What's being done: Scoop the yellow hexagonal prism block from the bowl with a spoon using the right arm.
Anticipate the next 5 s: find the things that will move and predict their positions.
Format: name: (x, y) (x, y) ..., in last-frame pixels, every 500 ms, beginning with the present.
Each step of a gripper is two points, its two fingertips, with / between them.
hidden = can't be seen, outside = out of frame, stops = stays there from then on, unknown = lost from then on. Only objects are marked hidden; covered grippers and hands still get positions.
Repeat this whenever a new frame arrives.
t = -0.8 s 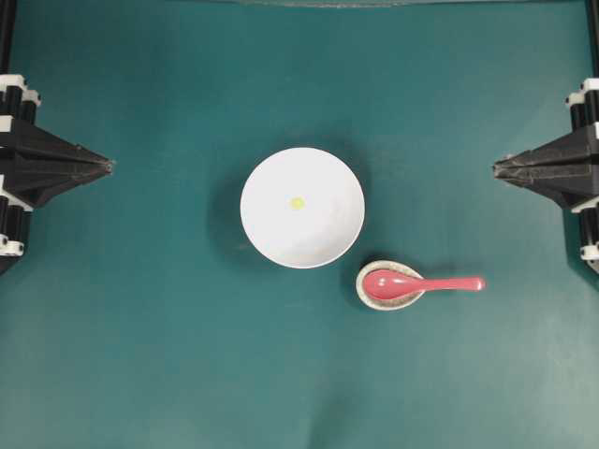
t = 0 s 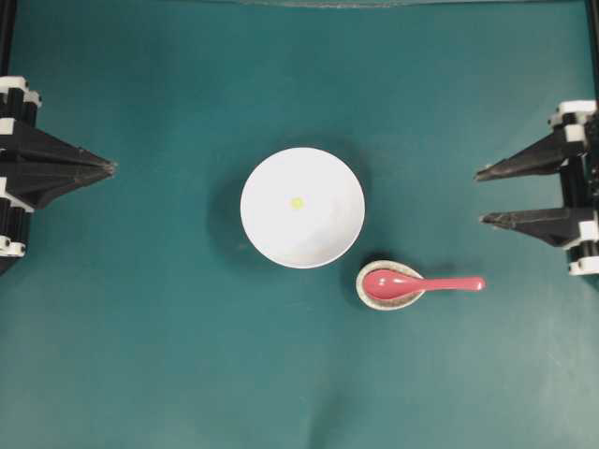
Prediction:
red spoon: (417, 284) (417, 284) (417, 284) (417, 284) (417, 284) (417, 284) (418, 286) (416, 264) (397, 226) (369, 210) (343, 204)
robot's right gripper: (492, 234)/(483, 165) (455, 268)/(446, 207) (438, 307)/(428, 251) (439, 310)/(433, 257) (438, 308)/(433, 257) (437, 305)/(433, 259) (438, 299)/(434, 267) (443, 282)/(440, 249) (421, 242)/(421, 209) (394, 213)/(398, 181) (364, 214)/(368, 184)

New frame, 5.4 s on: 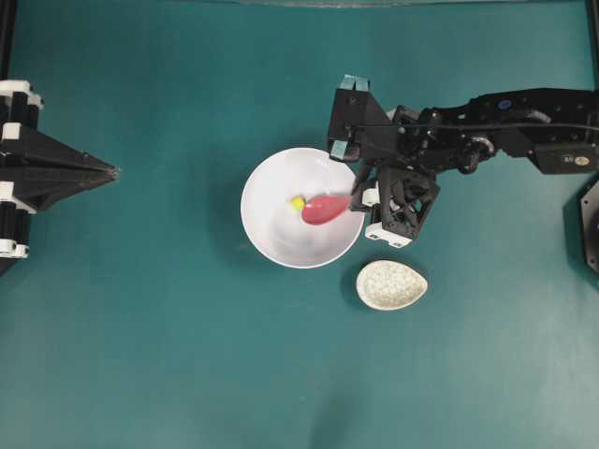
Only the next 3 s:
red spoon: (334, 206) (315, 197) (303, 189) (301, 183) (304, 179) (338, 157) (348, 151)
yellow hexagonal block: (298, 203) (279, 197) (266, 190) (263, 185) (263, 181) (300, 157) (311, 151)
robot's right gripper: (353, 215)/(358, 186) (339, 208)/(344, 179) (319, 195)/(325, 165) (312, 190)/(319, 160) (315, 193)/(321, 160) (369, 173)/(373, 134) (375, 172)/(379, 132)

